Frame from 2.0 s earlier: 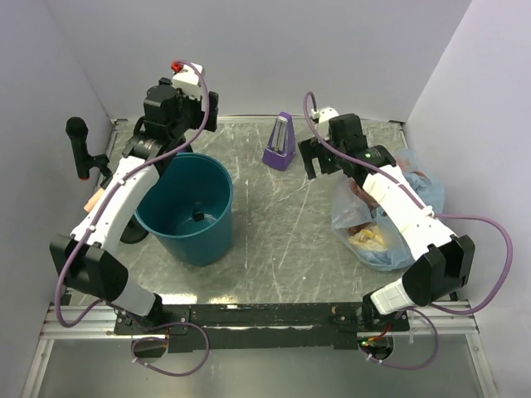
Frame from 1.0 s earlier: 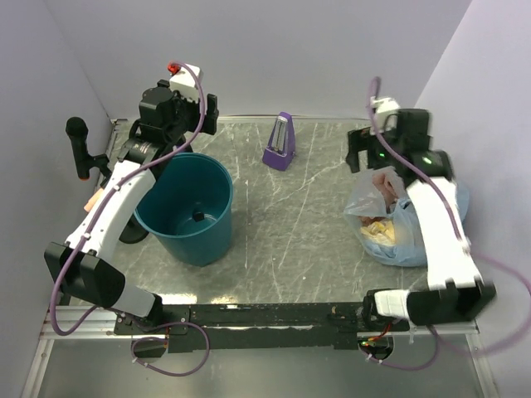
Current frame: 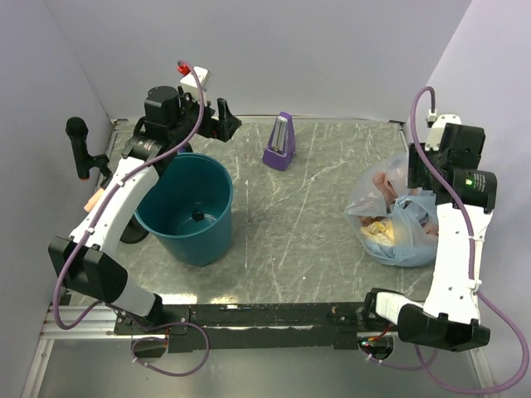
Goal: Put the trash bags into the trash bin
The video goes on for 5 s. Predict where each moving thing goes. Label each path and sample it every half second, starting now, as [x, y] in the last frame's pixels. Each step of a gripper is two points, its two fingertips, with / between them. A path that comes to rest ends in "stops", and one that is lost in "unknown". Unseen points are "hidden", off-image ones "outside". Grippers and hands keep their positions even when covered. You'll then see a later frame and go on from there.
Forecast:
teal trash bin: [185, 207] [185, 207] [185, 207] [185, 207] [185, 207] [185, 207] [191, 213] [189, 208] [190, 202] [227, 168] [237, 143]
empty light blue trash bag: hidden hidden [448, 179] [438, 148] [400, 126] [362, 128] [359, 138] [358, 138] [359, 138] [362, 134] [365, 133]
robot's left gripper: [216, 113]/[241, 123] [215, 115]/[240, 125] [216, 124]/[240, 133] [210, 136]/[234, 146] [189, 158]/[214, 172] [201, 177]/[223, 187] [226, 195]/[243, 203] [227, 197]/[244, 216] [222, 217]/[226, 222] [246, 191]/[246, 192] [259, 168]/[259, 169]
robot's right gripper: [415, 178]/[439, 178] [430, 182]/[453, 182] [466, 172]/[466, 172] [485, 123]/[485, 123] [414, 105]/[414, 105] [377, 110]/[377, 110] [371, 122]/[371, 122] [372, 122]/[372, 122] [372, 121]/[372, 121] [376, 118]/[376, 118] [378, 117]/[378, 117]

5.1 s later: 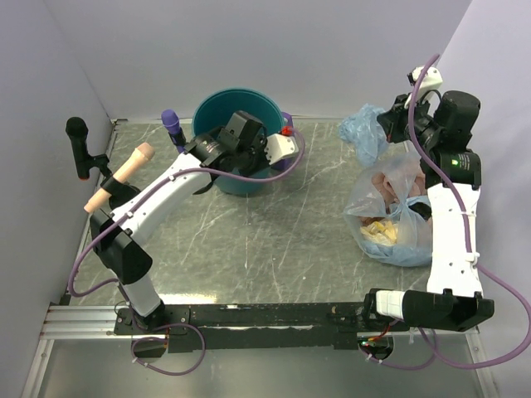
empty light blue trash bag: [365, 133] [364, 134] [355, 138] [331, 139] [323, 143] [315, 142] [296, 136] [294, 137] [292, 138] [286, 143] [279, 147]
robot's left gripper: [259, 166]/[260, 167] [260, 166]/[261, 167] [258, 150]/[268, 172] [270, 124]/[286, 157] [296, 131]/[308, 160] [310, 139]/[310, 140] [285, 136]/[285, 136] [285, 141]/[285, 141] [268, 141]/[268, 141] [262, 155]/[262, 155] [254, 156]/[254, 156]
robot's right gripper: [378, 117]/[378, 117] [381, 117]/[381, 117] [373, 121]/[373, 121] [337, 121]/[337, 121] [323, 122]/[323, 122] [322, 121]/[322, 121] [327, 145]/[340, 139] [302, 154]/[314, 145] [329, 140]/[329, 140] [345, 145]/[345, 145] [303, 160]/[317, 144]

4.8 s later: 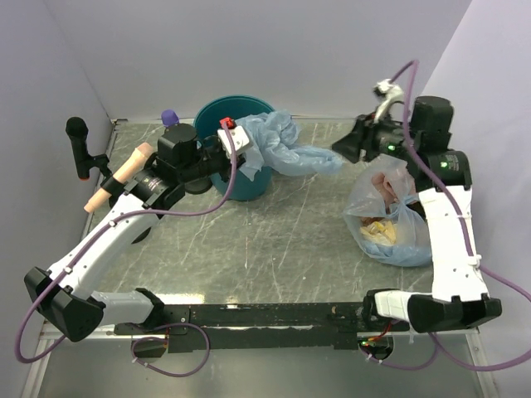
empty light blue trash bag: [280, 147] [278, 148] [276, 152] [284, 173] [273, 176] [275, 180] [284, 181] [296, 170] [301, 170] [304, 172] [291, 182]
robot's left gripper: [254, 156]/[254, 156] [254, 157]/[254, 157] [249, 157]/[249, 157] [247, 171]/[247, 171] [235, 170]/[235, 170] [241, 173]/[241, 173] [244, 175]/[245, 178] [244, 149]/[260, 175] [269, 151]/[283, 175] [274, 136]/[286, 152] [251, 135]/[251, 136]
robot's right gripper: [331, 146]/[343, 140] [282, 164]/[294, 146] [302, 158]/[302, 158] [311, 178]/[311, 178] [310, 201]/[321, 184] [275, 166]/[290, 154] [276, 152]/[276, 152] [291, 148]/[291, 148] [295, 149]/[295, 149] [295, 144]/[295, 144] [319, 181]/[319, 181]

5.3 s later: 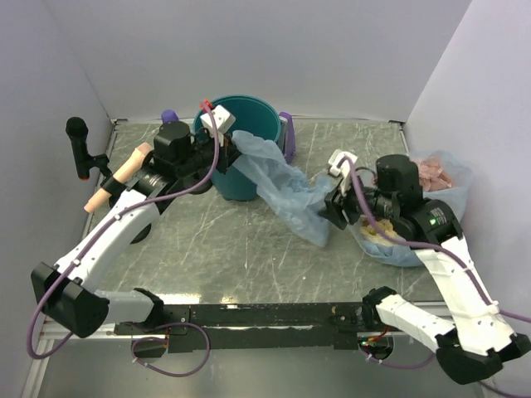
empty light blue trash bag: [285, 187] [258, 187] [255, 191] [253, 187] [286, 183] [299, 193] [292, 206] [297, 209] [306, 214] [312, 215] [312, 213]
robot's left gripper: [246, 149]/[246, 149] [242, 152]/[242, 152] [242, 152]/[242, 152] [239, 148]/[239, 148] [232, 172]/[232, 172] [229, 174]/[244, 189] [242, 179]/[256, 197] [238, 181]/[253, 204] [245, 209]/[259, 230] [267, 228]/[281, 245] [269, 249]/[289, 264]
robot's right gripper: [319, 210]/[329, 195] [302, 196]/[321, 193] [280, 197]/[295, 199] [279, 198]/[279, 198] [360, 160]/[360, 160] [351, 164]/[351, 164] [342, 166]/[342, 166] [342, 166]/[342, 166] [342, 165]/[342, 165] [340, 160]/[340, 160] [341, 169]/[341, 169]

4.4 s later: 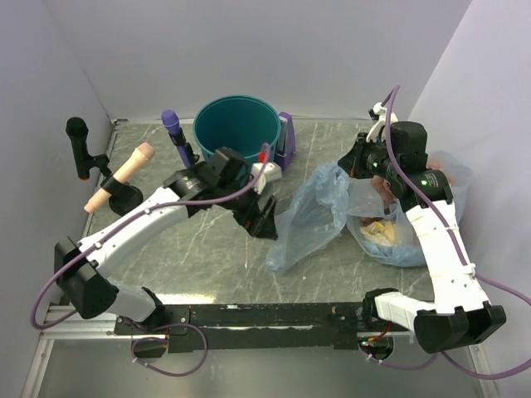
empty light blue trash bag: [312, 215] [312, 214] [313, 212] [321, 178] [371, 78] [345, 181] [323, 179] [352, 90] [348, 93] [311, 169] [335, 128]
robot's left gripper: [263, 222]/[277, 238] [268, 247]/[288, 263] [274, 255]/[278, 258] [288, 154]/[288, 154] [327, 73]/[327, 73] [272, 242]/[272, 242] [294, 134]/[294, 134] [304, 22]/[304, 22] [285, 195]/[285, 195] [268, 219]/[268, 219] [289, 98]/[289, 98]
robot's right gripper: [340, 162]/[340, 162] [340, 168]/[340, 168] [343, 171]/[343, 171] [367, 164]/[367, 164] [420, 61]/[420, 61] [348, 240]/[348, 240] [367, 145]/[367, 145] [451, 22]/[451, 22] [348, 187]/[348, 187] [349, 215]/[349, 215] [394, 91]/[394, 91]

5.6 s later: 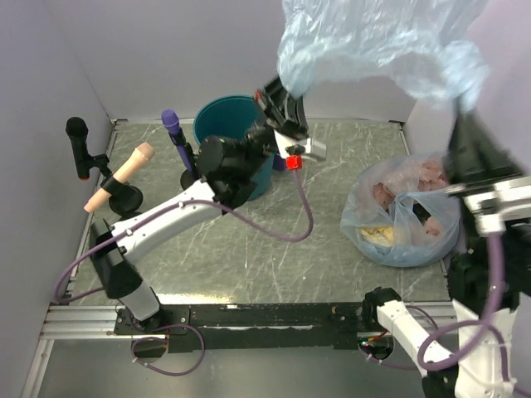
empty light blue trash bag: [383, 37] [346, 120] [304, 235] [301, 221] [322, 201] [330, 205] [321, 211] [296, 204] [241, 183] [237, 106] [239, 65]
robot's left gripper: [304, 58]/[304, 58] [290, 205]/[290, 205] [303, 189]/[304, 191] [317, 168]/[322, 206] [320, 151]/[334, 187] [334, 160]/[345, 192] [334, 164]/[334, 164] [307, 169]/[307, 169] [243, 129]/[243, 129] [209, 52]/[209, 52] [204, 13]/[204, 13]
robot's right gripper: [446, 84]/[446, 84] [342, 219]/[342, 219] [333, 197]/[333, 197] [324, 164]/[324, 164] [324, 162]/[324, 162] [325, 155]/[325, 155] [325, 154]/[325, 154] [337, 101]/[353, 97] [279, 114]/[296, 113] [263, 124]/[278, 124] [258, 132]/[270, 131]

